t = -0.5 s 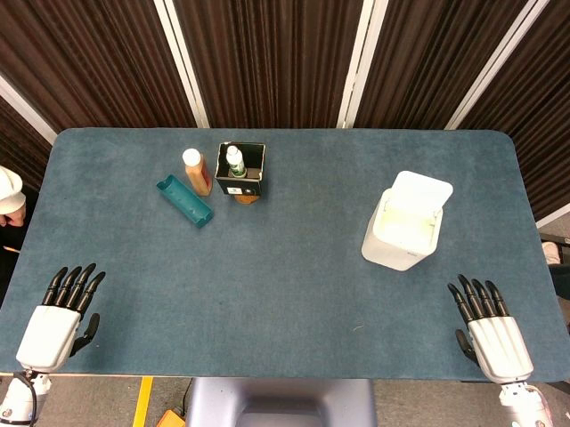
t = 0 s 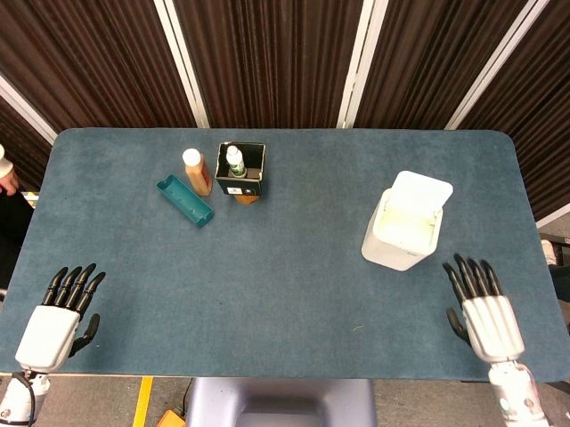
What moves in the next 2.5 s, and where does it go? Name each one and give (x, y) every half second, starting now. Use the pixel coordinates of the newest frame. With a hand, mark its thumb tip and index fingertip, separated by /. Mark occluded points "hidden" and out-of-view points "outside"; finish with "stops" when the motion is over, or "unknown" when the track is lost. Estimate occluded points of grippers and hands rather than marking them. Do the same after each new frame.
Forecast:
left hand: (96, 314)/(104, 272) (92, 312)/(98, 270) (88, 311)/(94, 268) (89, 310)/(94, 268) (92, 313)/(98, 270) (92, 313)/(99, 270)
right hand: (449, 309)/(444, 263) (435, 219)/(429, 181) (426, 199)/(425, 164) (427, 200)/(427, 171) (429, 232)/(420, 206) (424, 260)/(413, 230)

